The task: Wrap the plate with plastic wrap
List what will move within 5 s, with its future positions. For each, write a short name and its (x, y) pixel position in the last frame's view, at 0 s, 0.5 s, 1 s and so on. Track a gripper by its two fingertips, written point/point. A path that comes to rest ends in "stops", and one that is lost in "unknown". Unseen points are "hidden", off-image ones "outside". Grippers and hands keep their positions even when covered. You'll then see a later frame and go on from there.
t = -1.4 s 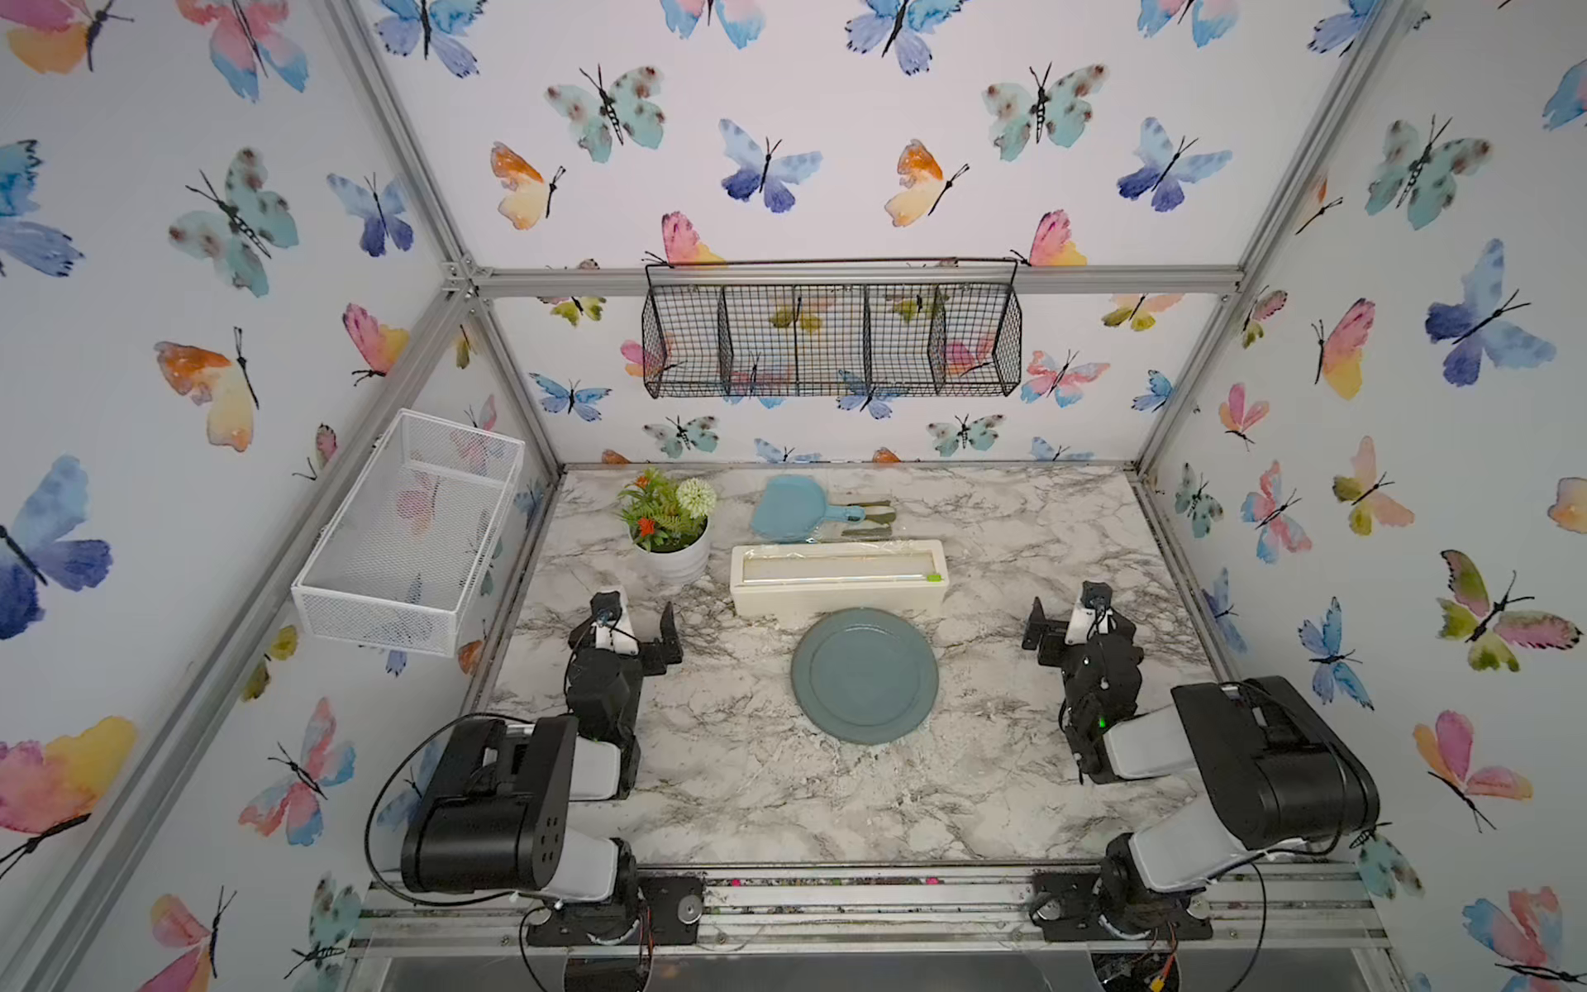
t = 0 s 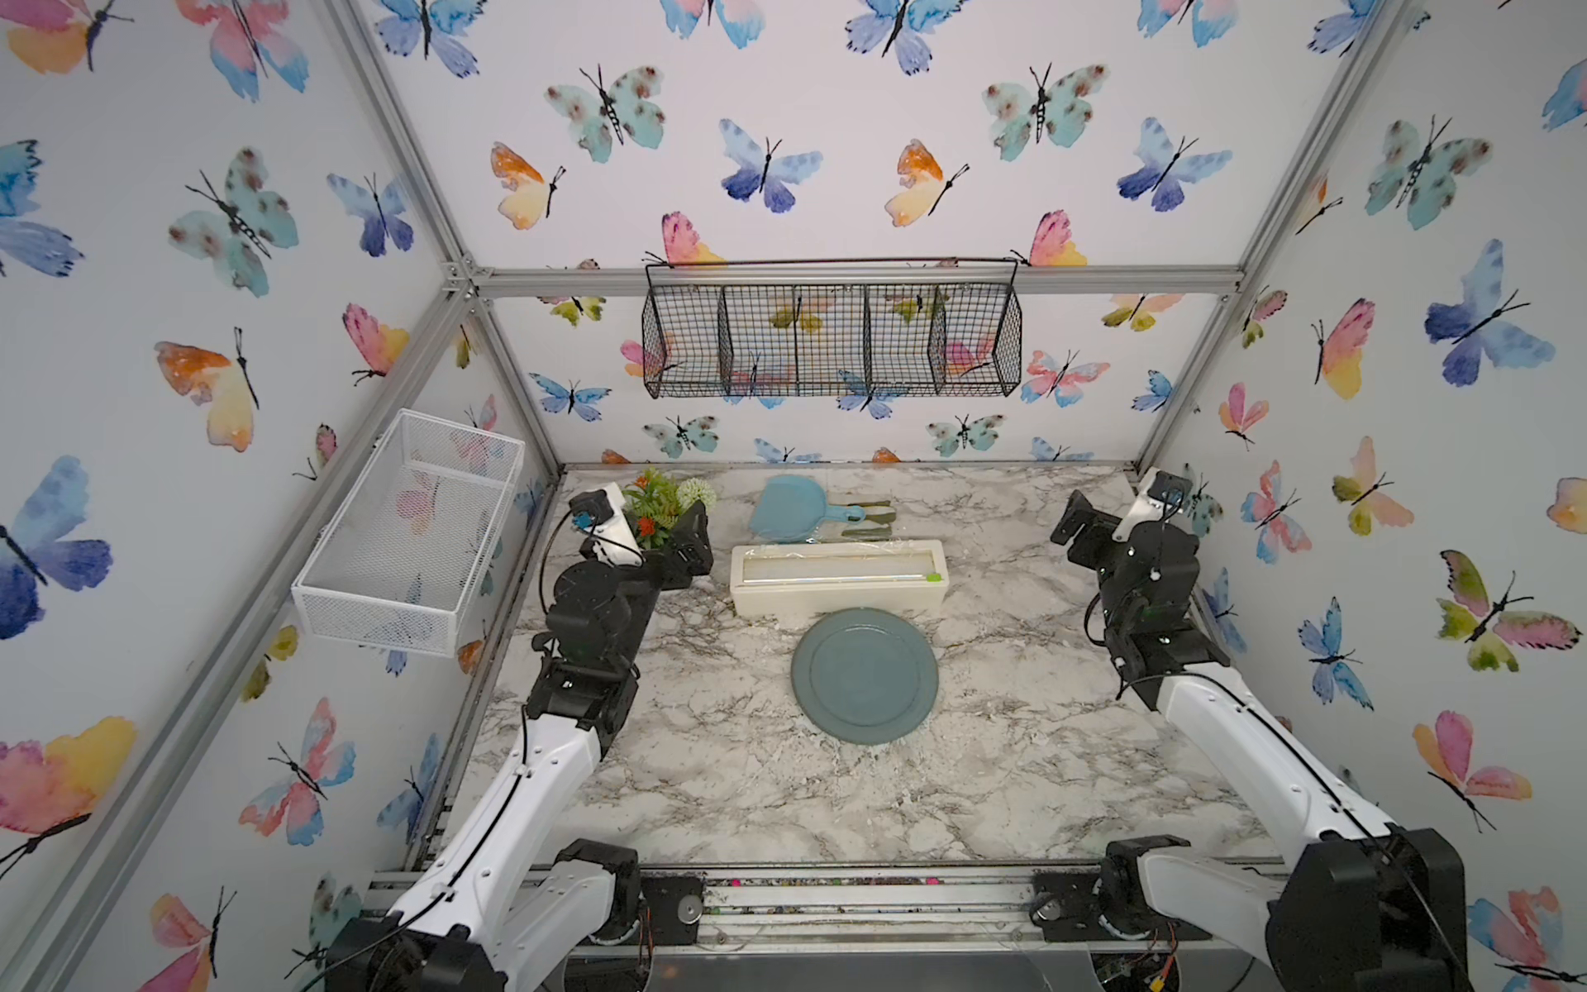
clear plastic wrap sheet: (838, 551) (838, 551) (838, 551) (838, 550) (838, 549) (838, 547) (840, 540) (842, 531) (843, 518) (845, 504) (849, 500)
robot's left gripper: (639, 515)/(703, 506) (780, 508)/(826, 508) (745, 532)/(785, 524) (753, 538)/(786, 528) (772, 536)/(784, 532) (777, 532)/(778, 532) (775, 513)/(776, 513) (771, 488)/(772, 487) (766, 468)/(768, 468) (765, 443)/(767, 443) (762, 408)/(764, 408)
robot's right gripper: (1078, 494)/(1144, 518) (976, 514)/(1022, 522) (910, 520)/(944, 519) (890, 531)/(922, 527) (877, 537)/(906, 531) (890, 524)/(892, 524) (896, 508)/(896, 508) (903, 492)/(903, 492) (911, 474)/(911, 474) (924, 449)/(924, 448) (942, 412)/(942, 412)

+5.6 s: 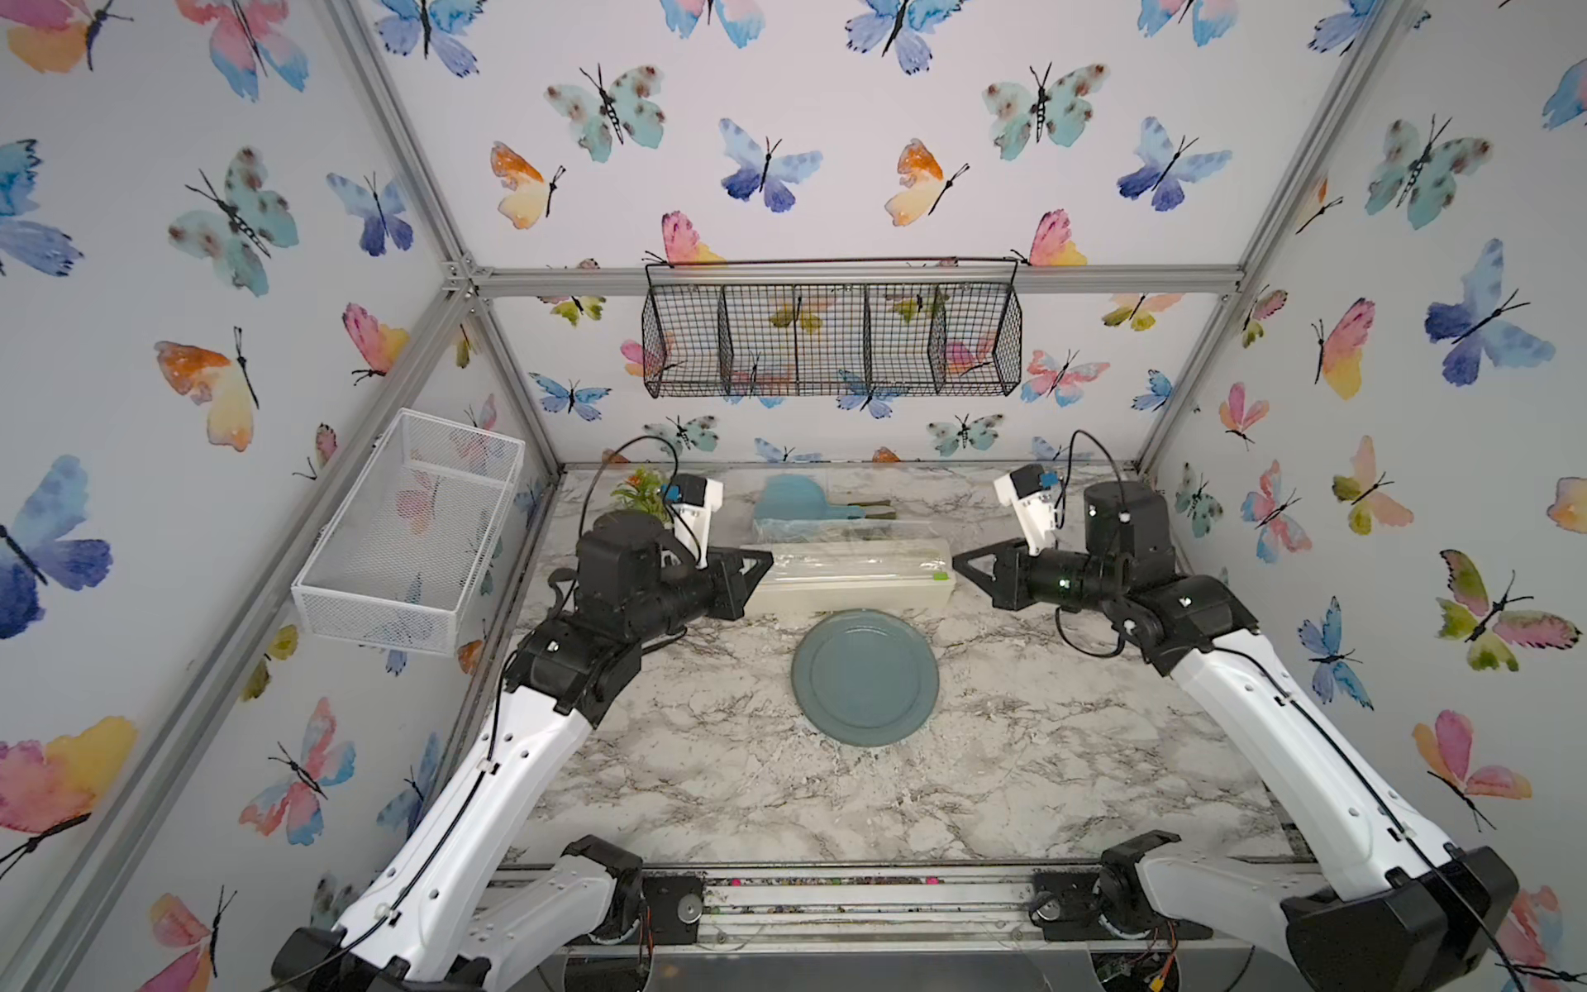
clear plastic wrap sheet: (856, 551) (858, 642) (860, 675) stops
robot's left gripper: (767, 553)/(768, 553) (774, 701)/(776, 701) (779, 763)/(781, 763) (776, 771)/(778, 771) (770, 751)/(772, 750) (777, 725)/(779, 724) (793, 701)/(794, 701) (779, 705)/(788, 702) (750, 703)/(792, 692) (781, 718)/(815, 703) (786, 718)/(816, 704)
robot's right gripper: (959, 561)/(959, 561) (956, 696)/(956, 696) (959, 762)/(959, 762) (960, 757)/(961, 758) (958, 730)/(958, 730) (946, 700)/(946, 701) (937, 689)/(939, 690) (957, 682)/(979, 688) (935, 680)/(962, 695) (920, 682)/(936, 698) (920, 679)/(934, 694)

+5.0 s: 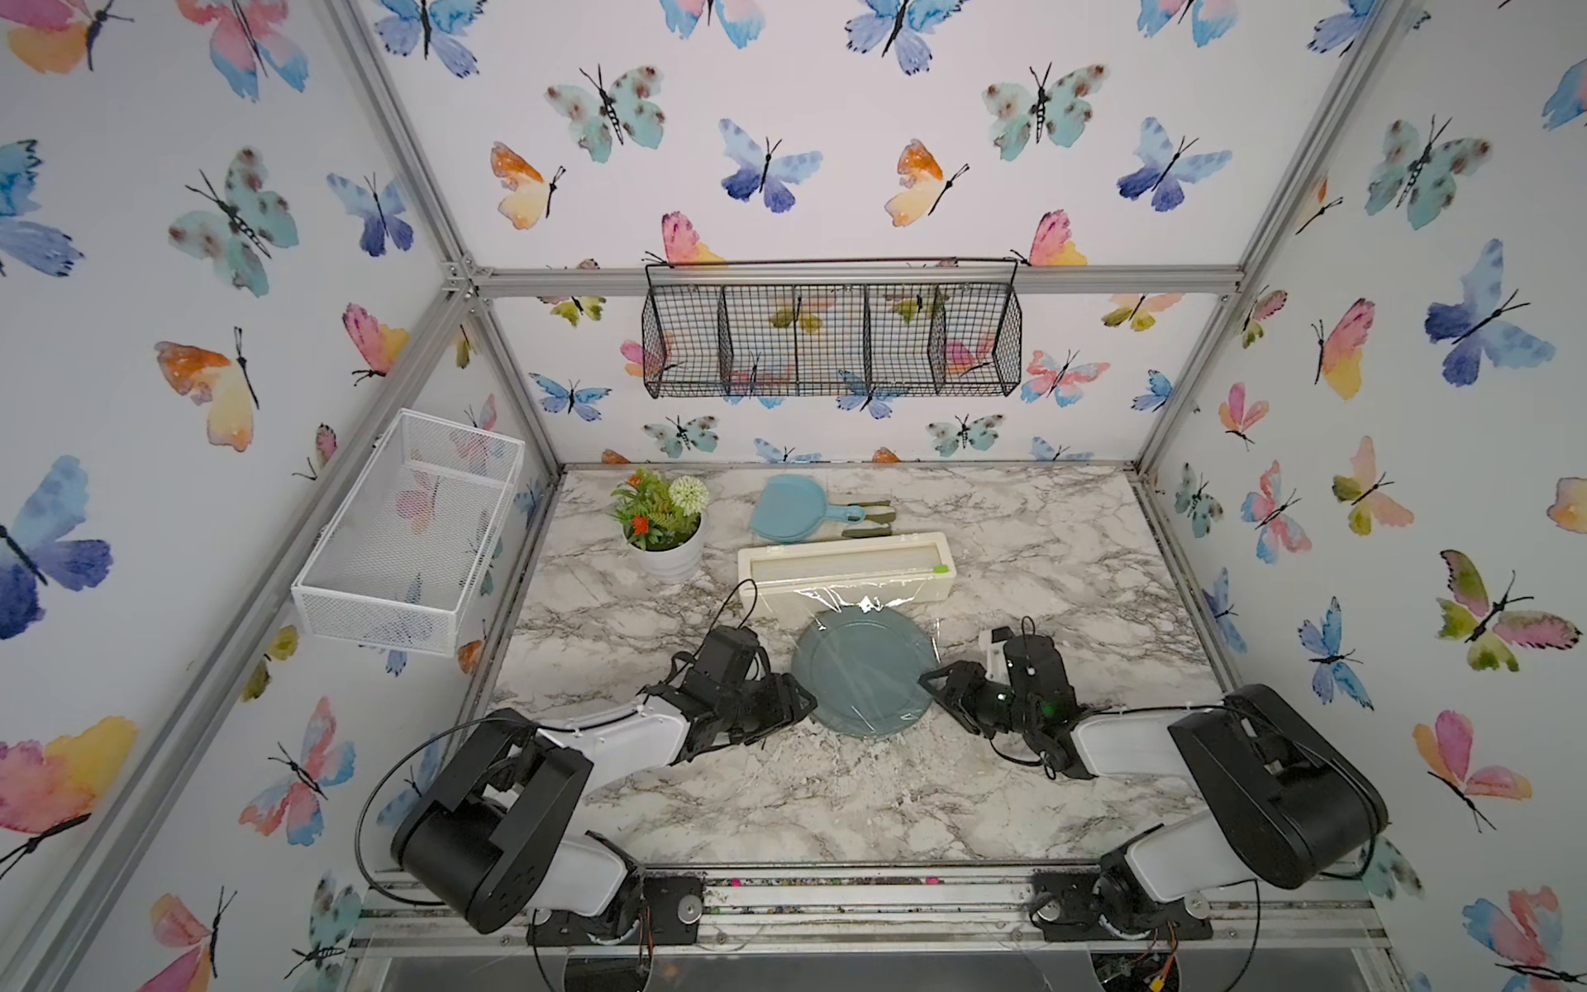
robot's left gripper: (786, 718)/(816, 704) (800, 708)/(824, 697) (776, 707)/(811, 692) (779, 702)/(803, 680) (794, 698)/(811, 674) (816, 689)/(825, 678) (822, 680)/(824, 677) (794, 727)/(818, 705) (802, 738)/(817, 716) (830, 731)/(846, 710) (843, 704)/(845, 700)
robot's right gripper: (920, 679)/(934, 694) (907, 676)/(913, 683) (909, 674)/(911, 676) (918, 663)/(919, 666) (913, 659)/(914, 661) (912, 659)/(913, 661) (913, 657)/(914, 660) (913, 675)/(914, 678) stops

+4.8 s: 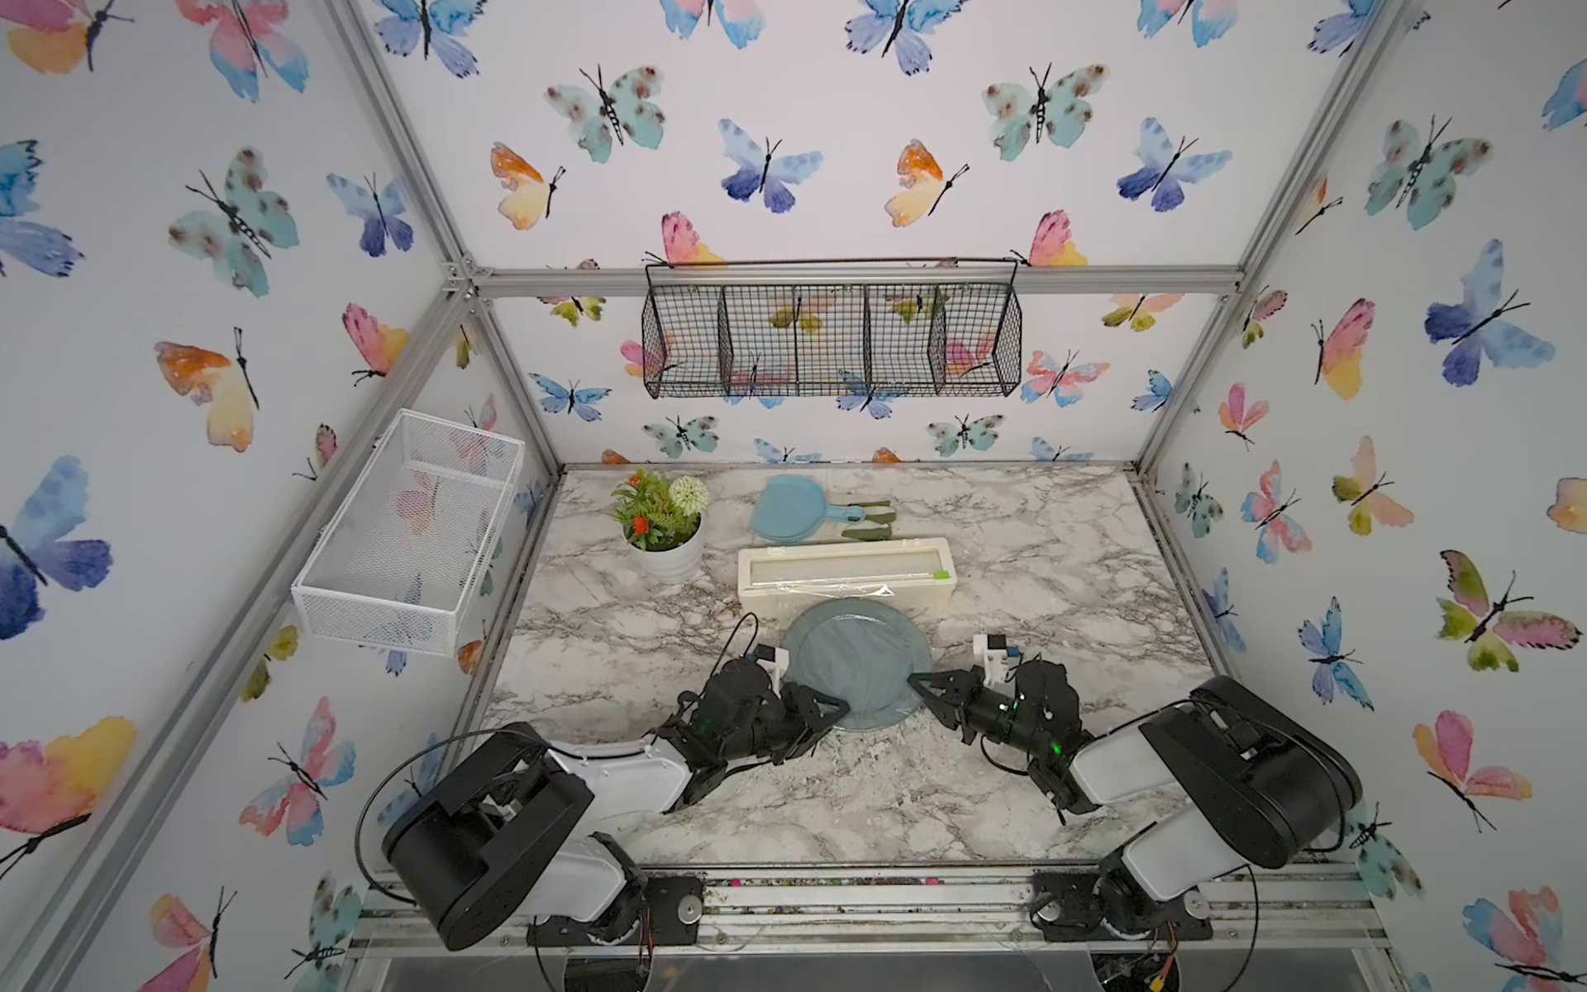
round teal plate: (858, 662) (853, 660) (850, 697) (856, 707) stops
clear plastic wrap sheet: (856, 657) (853, 655) (850, 684) (853, 694) stops
robot's left gripper: (841, 718)/(849, 708) (836, 718)/(850, 697) (788, 746)/(814, 728) (776, 718)/(802, 701) (800, 642)/(833, 635) (863, 576)/(896, 578) (916, 554)/(940, 566) (924, 556)/(947, 574) (935, 573)/(950, 590) (912, 555)/(929, 569) (904, 521)/(922, 531)
robot's right gripper: (908, 679)/(908, 681) (906, 678)/(906, 680) (904, 709)/(906, 711) (907, 726)/(908, 728) (916, 720)/(926, 732) (939, 708)/(961, 722) (931, 667)/(955, 681) (916, 639)/(939, 651) (917, 642)/(935, 656) (943, 625)/(969, 635) (920, 653)/(934, 655)

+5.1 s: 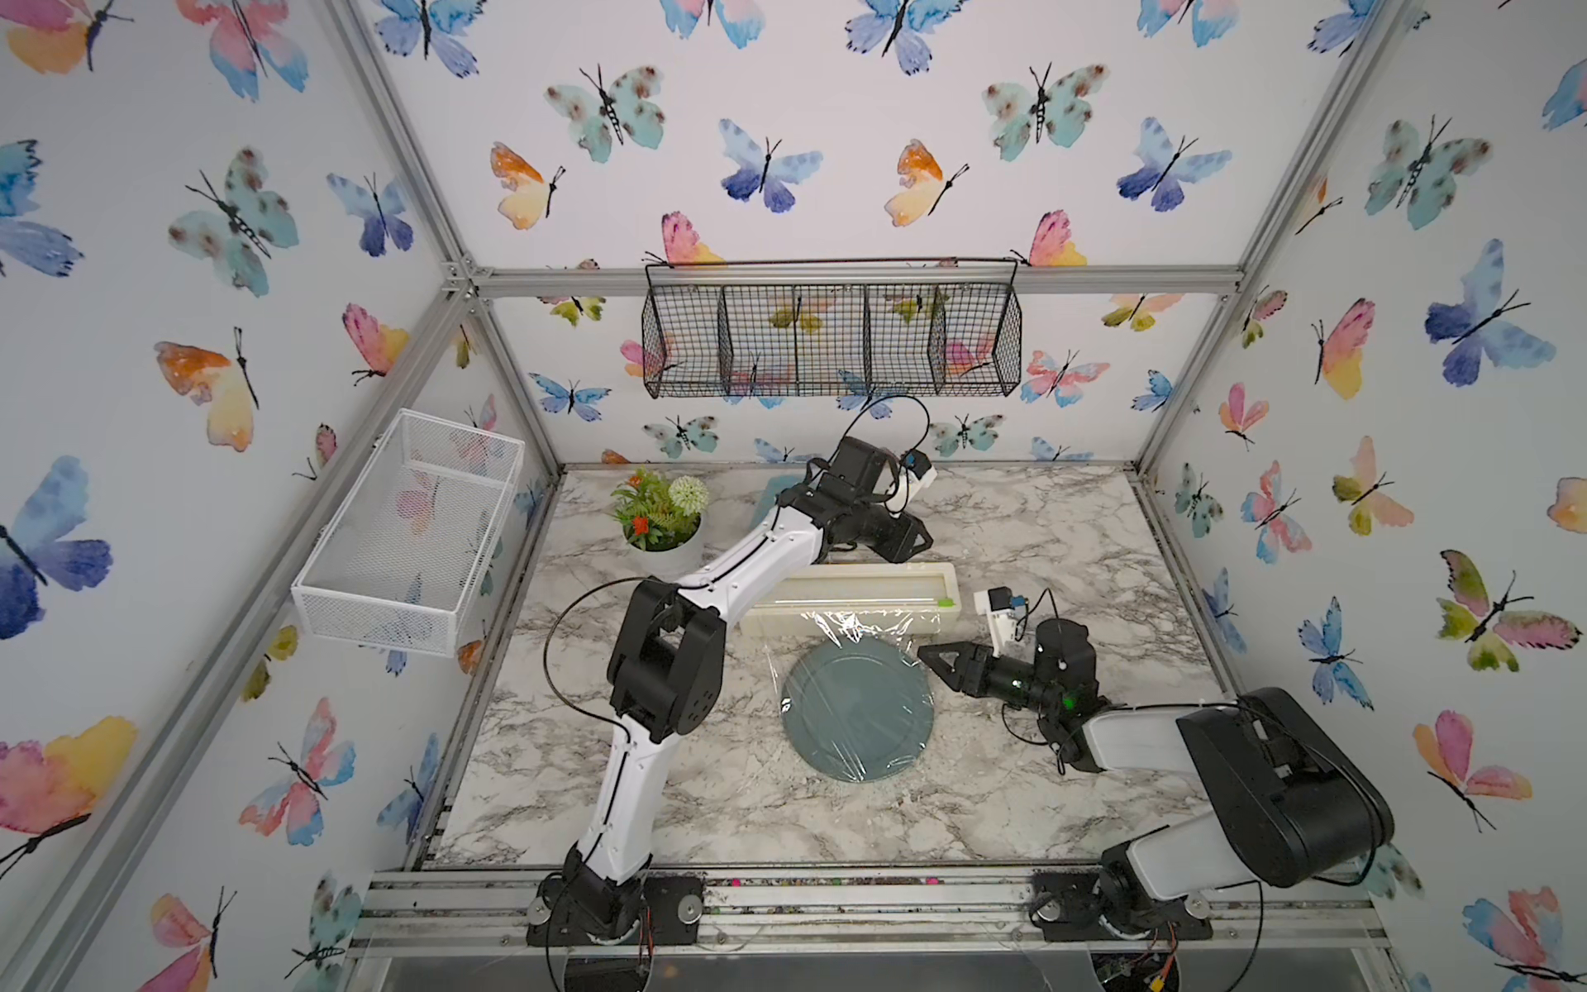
robot's left gripper: (911, 528)/(928, 539) (939, 568)/(950, 580) (935, 556)/(946, 568) (938, 564)/(948, 579) (951, 589)/(956, 602) (948, 596)/(950, 600) (949, 599)/(950, 603) (948, 599)/(949, 603) (939, 602)/(940, 607) (924, 601)/(926, 604) (922, 599)/(924, 603)

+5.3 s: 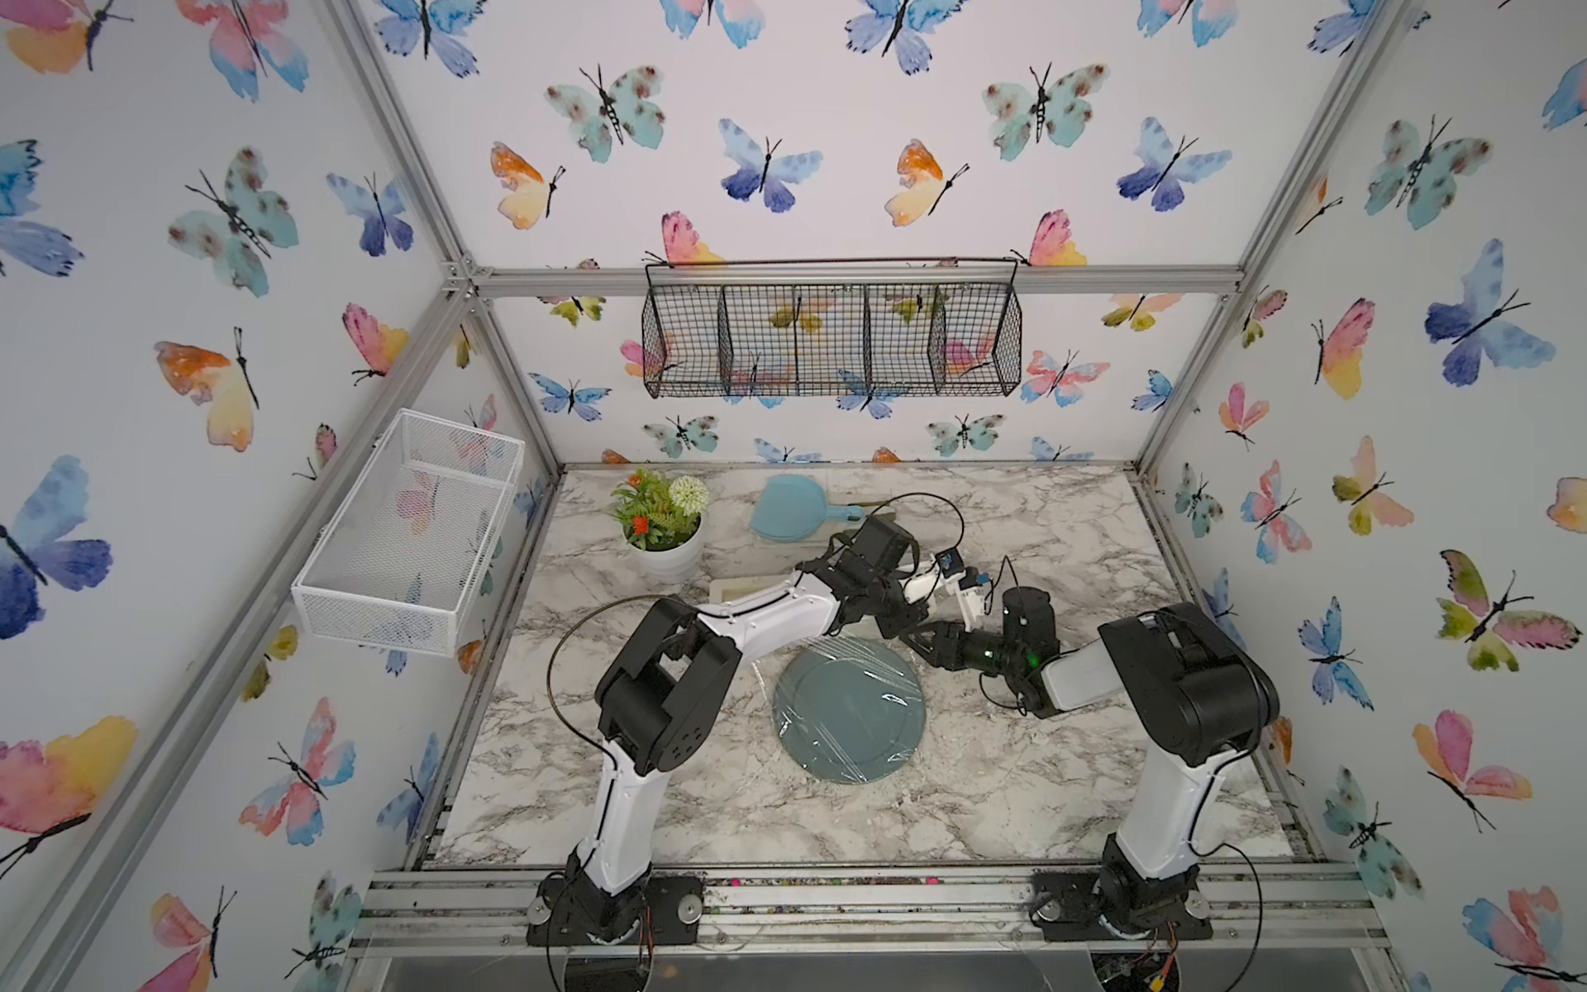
cream plastic wrap dispenser: (821, 608) (821, 608) (817, 611) (799, 623) (791, 627) stops
robot's left gripper: (921, 599)/(922, 603) (920, 599)/(922, 603) (918, 599)/(920, 603) (901, 611)/(903, 615) (890, 611)/(892, 614) (893, 610)/(895, 614) (889, 612)/(892, 618) (890, 613)/(892, 617) (892, 615)/(894, 619) stops
robot's right gripper: (899, 633)/(910, 631) (898, 635)/(901, 635) (903, 640)/(903, 640) (898, 644)/(899, 644) (897, 645)/(897, 645) (897, 645)/(898, 645) (899, 644)/(903, 644) (915, 623)/(927, 627) (901, 572)/(917, 579) (881, 588)/(903, 593) (889, 582)/(912, 585)

